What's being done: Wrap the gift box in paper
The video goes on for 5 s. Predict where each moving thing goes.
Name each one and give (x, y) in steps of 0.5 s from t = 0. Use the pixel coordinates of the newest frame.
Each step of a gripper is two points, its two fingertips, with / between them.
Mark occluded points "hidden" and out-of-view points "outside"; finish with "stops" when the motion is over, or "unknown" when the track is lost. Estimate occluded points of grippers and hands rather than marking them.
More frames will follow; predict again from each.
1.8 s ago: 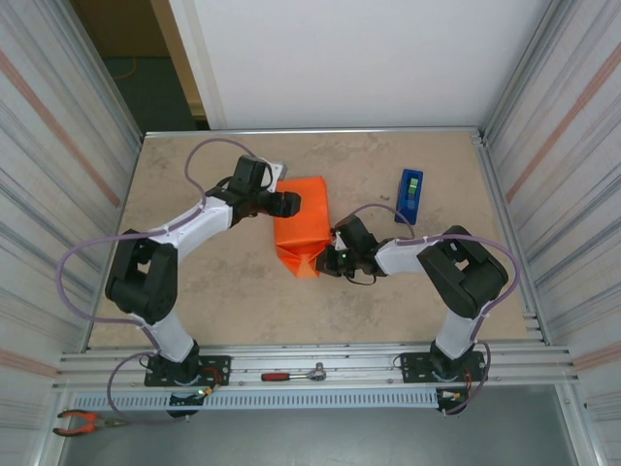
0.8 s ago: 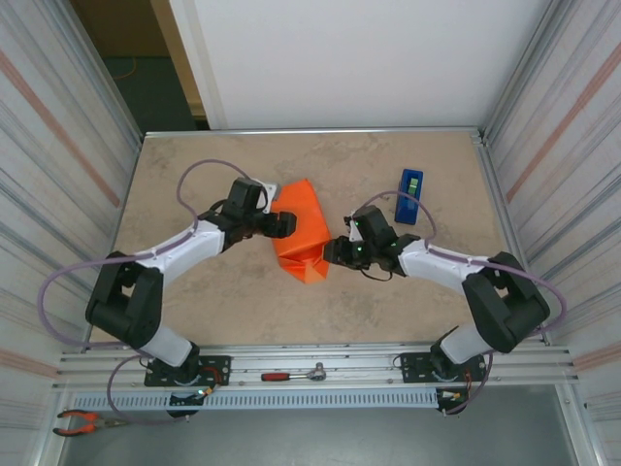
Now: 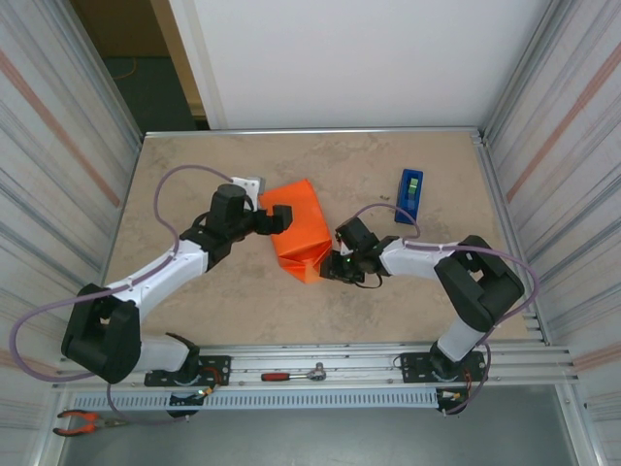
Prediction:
gift box in orange wrapping paper: (298, 227) (298, 227) (296, 225) (295, 222) (295, 221) (295, 219) (294, 217) (293, 214) stops
robot's left gripper: (255, 203)/(286, 206) (251, 216)/(282, 216) (268, 253)/(289, 257) (296, 286)/(307, 291) (306, 273)/(311, 276) (303, 255)/(308, 256) (296, 242)/(308, 246) (285, 213)/(306, 234) (289, 227)/(302, 258) (286, 222)/(296, 246) (288, 224)/(295, 238)
robot's right gripper: (323, 272)/(332, 274) (327, 273)/(327, 273) (323, 267)/(323, 267) (319, 257)/(319, 257) (319, 255)/(319, 256) (331, 262)/(332, 263) (313, 259)/(313, 259) (313, 252)/(313, 252) (314, 249)/(314, 249) (315, 249)/(315, 249) (358, 222)/(359, 223)

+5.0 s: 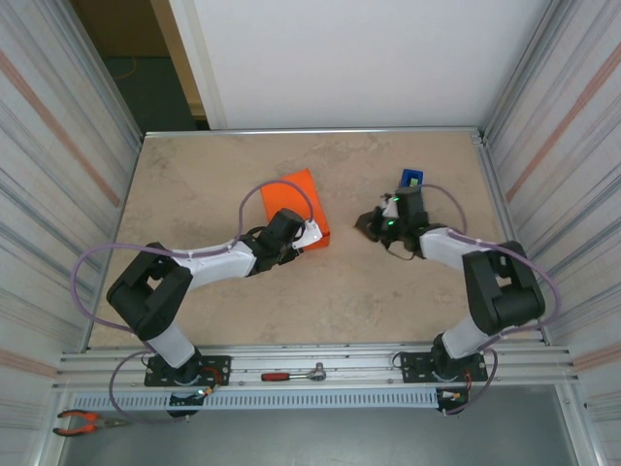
robot's right gripper: (356, 223)/(357, 224) (414, 188)/(421, 201) (414, 195)/(418, 204) (412, 194)/(415, 199) (415, 198)/(415, 199) (415, 198)/(415, 198) (411, 216)/(411, 216) (411, 212)/(413, 218) (410, 226)/(412, 231) (422, 219)/(426, 228) (419, 199)/(423, 207)

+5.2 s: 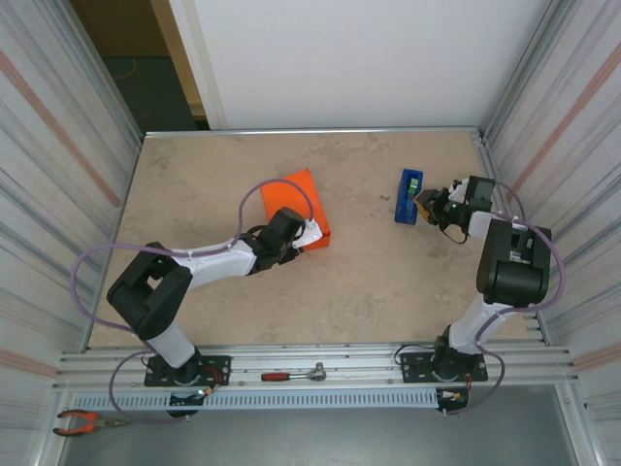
robot's right gripper: (417, 198)/(420, 205) (414, 196)/(417, 202) (414, 197)/(416, 201) (413, 197)/(414, 199) (412, 195)/(412, 195) (408, 211)/(408, 211) (412, 219)/(412, 220) (403, 219)/(403, 220) (387, 220)/(387, 221) (348, 232)/(348, 232) (321, 238)/(321, 238)

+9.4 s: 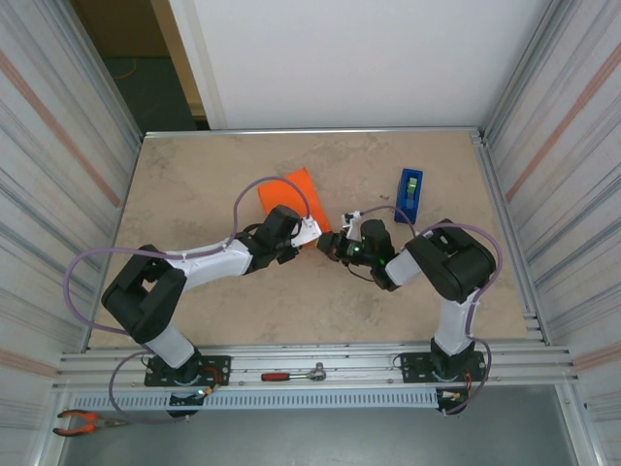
gift box in orange wrapping paper: (294, 211) (293, 211) (292, 212) (292, 213) (292, 214) (293, 214) (302, 215) (314, 220) (318, 233) stops
robot's left gripper: (292, 228)/(295, 235) (292, 228)/(295, 235) (292, 228)/(296, 235) (270, 204)/(282, 214) (238, 205)/(258, 201) (242, 196)/(263, 188) (267, 190)/(268, 189) (301, 176)/(302, 176) (304, 215)/(304, 215) (290, 206)/(309, 218) (276, 205)/(305, 220)
robot's right gripper: (314, 239)/(315, 239) (316, 246)/(316, 246) (310, 238)/(311, 238) (317, 239)/(317, 239) (312, 219)/(312, 219) (313, 219)/(313, 220) (333, 200)/(340, 205) (357, 202)/(367, 210) (360, 214)/(379, 223) (334, 198)/(359, 205) (337, 208)/(361, 213)

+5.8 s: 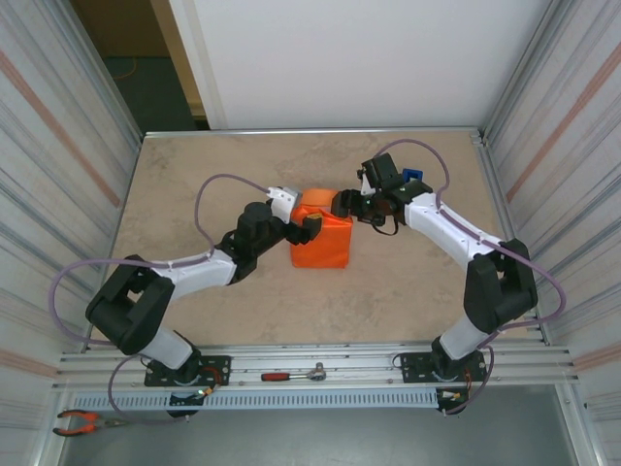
robot's left gripper: (293, 198)/(318, 210) (294, 199)/(314, 209) (295, 199)/(309, 205) (306, 199)/(306, 199) (304, 204)/(314, 208) (266, 197)/(291, 204) (282, 184)/(310, 194) (286, 198)/(313, 210) (267, 191)/(297, 202) (238, 181)/(271, 189) (275, 212)/(304, 223)
robot's right gripper: (337, 208)/(360, 213) (344, 204)/(371, 209) (329, 211)/(351, 211) (343, 201)/(344, 201) (348, 213)/(349, 213) stops

